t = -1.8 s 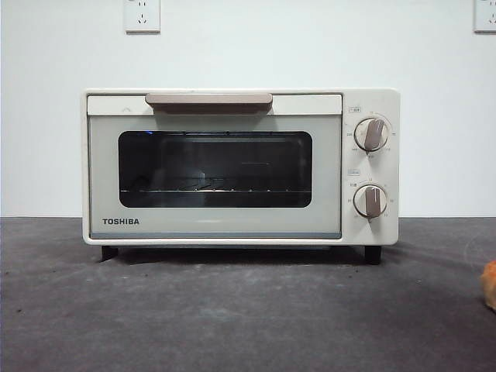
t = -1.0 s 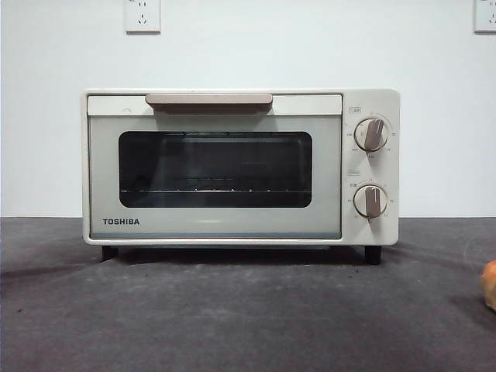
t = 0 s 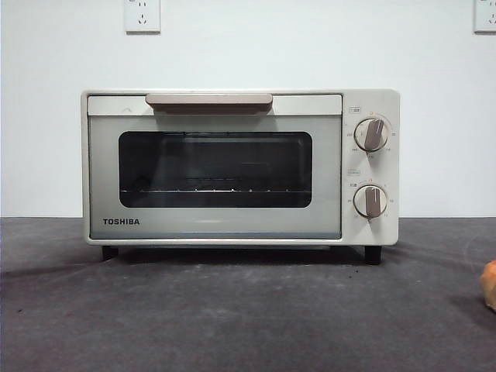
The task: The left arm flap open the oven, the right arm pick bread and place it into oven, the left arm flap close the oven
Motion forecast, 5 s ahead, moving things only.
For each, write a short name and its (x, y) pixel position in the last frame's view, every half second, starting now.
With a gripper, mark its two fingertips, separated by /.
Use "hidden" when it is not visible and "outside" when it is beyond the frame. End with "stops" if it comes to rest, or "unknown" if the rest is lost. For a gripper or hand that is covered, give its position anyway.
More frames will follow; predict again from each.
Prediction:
bread: (491, 285) (491, 285) (491, 285) (491, 285) (491, 285) (491, 266) (487, 162) (488, 27) hidden hidden hidden
left gripper: outside outside outside outside outside outside outside (169, 19)/(174, 13) (193, 72)/(198, 66) (201, 94)/(206, 90) (203, 98)/(209, 93)
right gripper: outside outside outside (487, 191)/(494, 189) (488, 288)/(494, 279) (494, 270)/(494, 262) outside outside outside outside outside

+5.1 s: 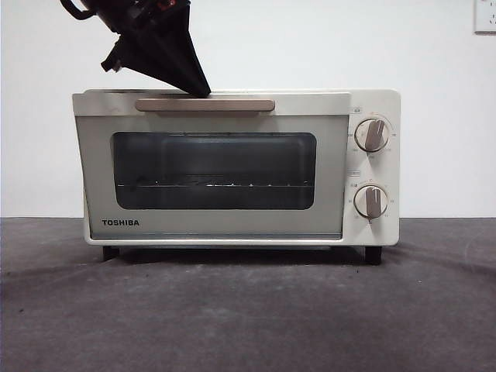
bread: hidden hidden hidden hidden hidden hidden (335, 71) (292, 116) (261, 155) (258, 169) (250, 178)
oven door with glass window: (212, 165) (210, 167) (207, 174) (204, 191) (199, 227) (198, 258) (198, 264) stops
left gripper: (204, 98)/(209, 93) (197, 108)/(204, 103) (189, 134)/(196, 128) (178, 185)/(186, 178) (161, 242)/(169, 235) (146, 220)/(154, 213) (54, 53)/(63, 48) outside outside outside outside
right gripper: outside outside outside outside outside outside (305, 62)/(361, 81) (272, 106)/(317, 122) (248, 146)/(283, 158) (242, 159)/(282, 173) (243, 109)/(303, 139)

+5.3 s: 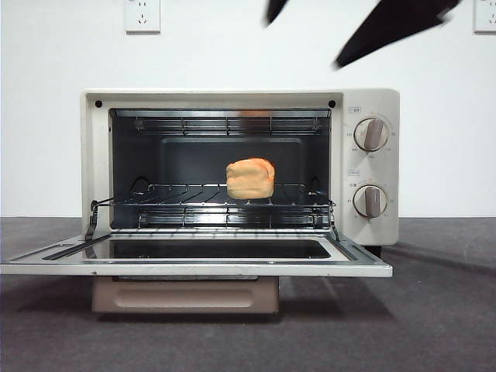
oven door with glass window: (198, 264) (198, 264) (198, 264) (199, 264) (203, 245) (210, 205) (217, 167) stops
left gripper: outside (35, 139)/(43, 133) outside (2, 294)/(6, 289) (20, 281)/(27, 274) (68, 194)/(73, 188) (115, 89)/(116, 85) (100, 26)/(101, 21) outside outside outside

